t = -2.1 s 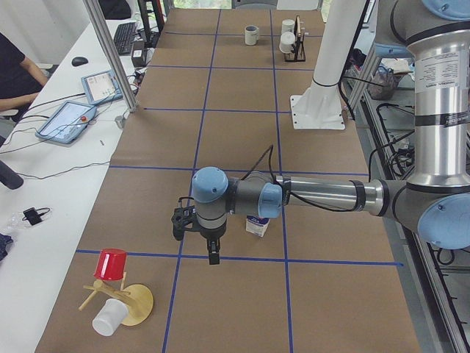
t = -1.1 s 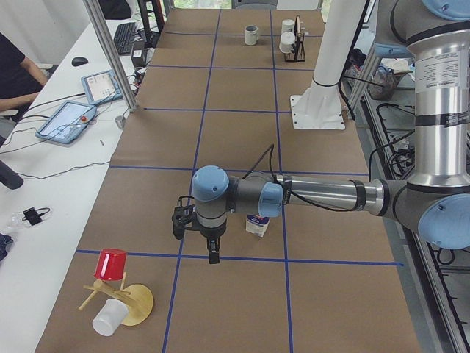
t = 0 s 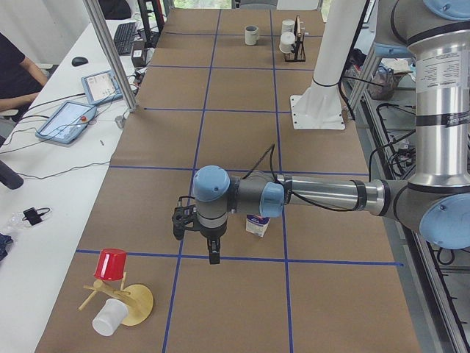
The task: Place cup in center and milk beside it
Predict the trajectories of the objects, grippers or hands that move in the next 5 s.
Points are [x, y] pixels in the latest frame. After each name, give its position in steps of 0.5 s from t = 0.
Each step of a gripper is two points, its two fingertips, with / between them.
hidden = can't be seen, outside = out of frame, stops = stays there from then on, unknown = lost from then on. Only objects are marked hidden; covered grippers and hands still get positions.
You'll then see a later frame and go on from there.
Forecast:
white mug: [252, 35] [252, 35] [252, 35] [252, 35] [245, 35] [235, 35] [225, 35] [215, 50] [208, 67] [207, 78] [205, 89]
robot's left gripper: [214, 260]/[213, 233] [214, 259]/[213, 233] [213, 258]/[212, 231] [212, 256]/[211, 230] [212, 256]/[211, 230] [210, 255]/[210, 229] [210, 251]/[210, 225] [204, 237]/[206, 212] [199, 229]/[202, 204] [199, 231]/[202, 206] [202, 228]/[205, 202]
robot's right gripper: [237, 7]/[238, 2] [240, 17]/[238, 13] [247, 26]/[244, 21] [251, 28]/[248, 23] [249, 29]/[247, 26] [241, 29]/[241, 29] [224, 28]/[224, 28] [213, 35]/[213, 34] [208, 61]/[208, 61] [201, 84]/[201, 83] [205, 92]/[205, 92]

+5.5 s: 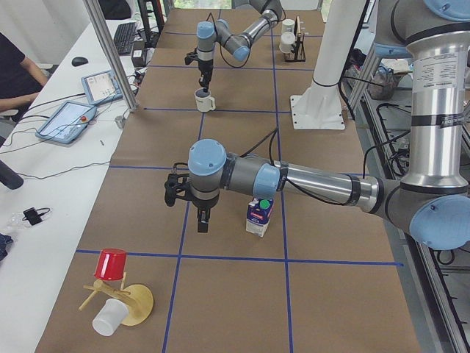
robot's left gripper: [203, 227]/[205, 201] [206, 218]/[209, 193] [236, 203]/[241, 179] [247, 206]/[256, 185] [251, 208]/[260, 189] [254, 209]/[263, 189] [253, 216]/[262, 196] [253, 219]/[262, 199] [255, 215]/[264, 196] [257, 213]/[263, 200] [256, 206]/[260, 196]
robot's right gripper: [206, 93]/[207, 92] [201, 82]/[206, 75] [203, 61]/[208, 53] [208, 43]/[211, 36] stops

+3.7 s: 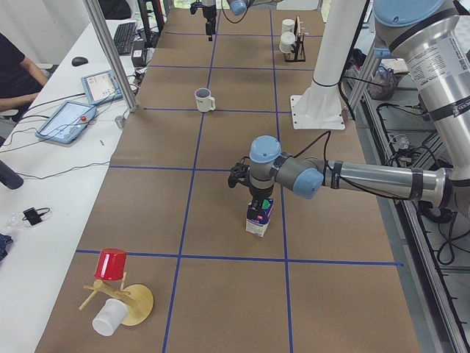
blue and white milk carton: [258, 215] [258, 212] [257, 209] [256, 206] [236, 175] [216, 134] [207, 115] [203, 109] [200, 103] stops
robot's left gripper: [254, 218]/[263, 198] [256, 214]/[264, 197] [257, 212]/[262, 201] [253, 200]/[257, 190] [230, 165]/[234, 156] [208, 118]/[210, 111] [198, 100]/[199, 94] [199, 95]/[199, 89] [198, 98]/[198, 92] [200, 99]/[200, 93] [197, 94]/[198, 81]

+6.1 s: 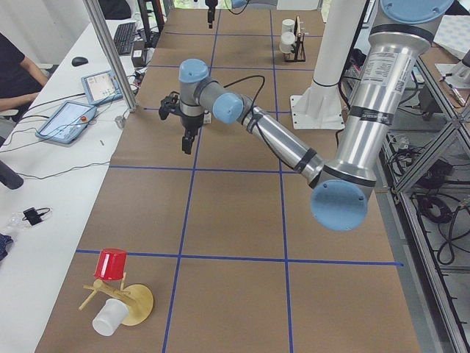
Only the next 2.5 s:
robot's left gripper: [188, 151]/[195, 133] [192, 212]/[198, 191] [205, 258]/[208, 231] [213, 267]/[215, 240] [210, 265]/[212, 238] [209, 263]/[211, 236]
robot's right gripper: [210, 29]/[212, 21] [215, 18]/[216, 11] [221, 11]/[221, 5] [222, 8]/[224, 1] stops

